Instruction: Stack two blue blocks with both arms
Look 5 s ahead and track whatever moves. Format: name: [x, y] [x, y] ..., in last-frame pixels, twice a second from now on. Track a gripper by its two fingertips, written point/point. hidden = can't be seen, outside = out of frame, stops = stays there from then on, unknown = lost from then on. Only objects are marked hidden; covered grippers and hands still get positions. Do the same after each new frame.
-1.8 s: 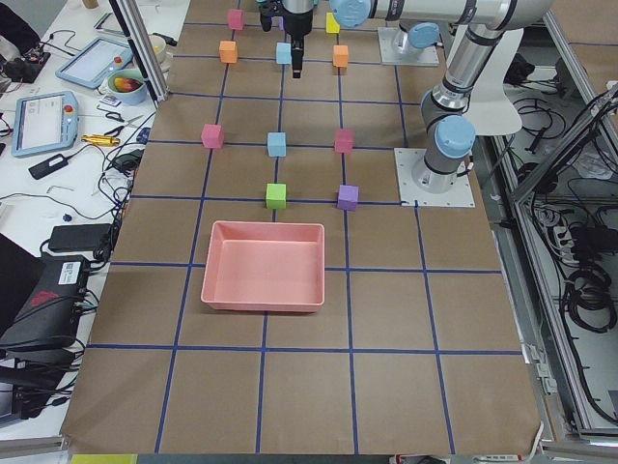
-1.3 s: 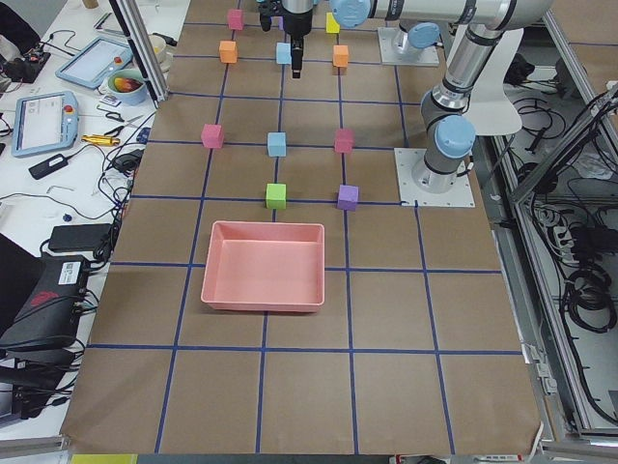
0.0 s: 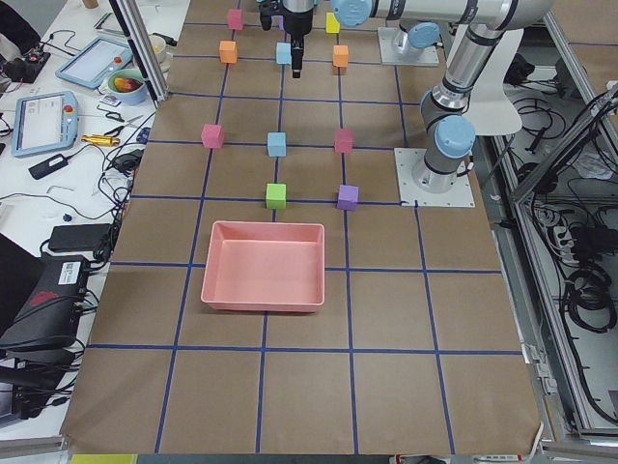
light blue block: [284, 53] [284, 53] [284, 53] [284, 53] [283, 53] [282, 52] [279, 53] [273, 61] [275, 83] [280, 93] [281, 94]
robot's left gripper: [296, 78]/[297, 58] [298, 76]/[298, 57] [299, 77]/[299, 57] [299, 78]/[299, 58] [297, 80]/[298, 61] [296, 82]/[298, 63] [296, 84]/[298, 64] [294, 93]/[297, 73] [289, 126]/[293, 108] [285, 148]/[288, 129] [281, 153]/[282, 135]
robot's right gripper: outside outside [278, 23]/[280, 10] [281, 46]/[283, 34] [286, 57]/[288, 45] [285, 59]/[287, 49] [280, 53]/[282, 45] [273, 62]/[275, 55] [277, 85]/[279, 77] [281, 95]/[283, 88] [280, 95]/[283, 83]

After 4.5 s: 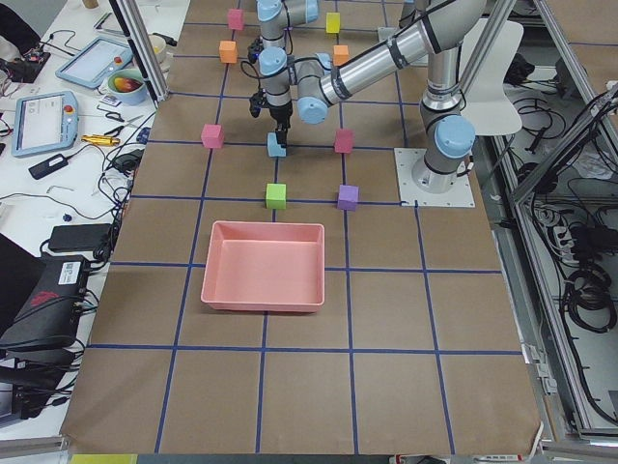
light blue block: [276, 144] [276, 144] [275, 126] [274, 105] [275, 89] [279, 80] stops
robot's left gripper: [285, 148]/[288, 129] [281, 153]/[282, 135] [278, 151]/[279, 139] [271, 122]/[271, 112] [280, 91]/[280, 81] [282, 82]/[282, 72] [285, 86]/[285, 76] [284, 86]/[284, 68] [286, 64]/[286, 46] [303, 50]/[304, 31] [303, 58]/[304, 39]
robot's right gripper: [281, 95]/[283, 88] [280, 95]/[283, 83] [277, 64]/[281, 51] [287, 16]/[290, 2] outside outside outside outside stops

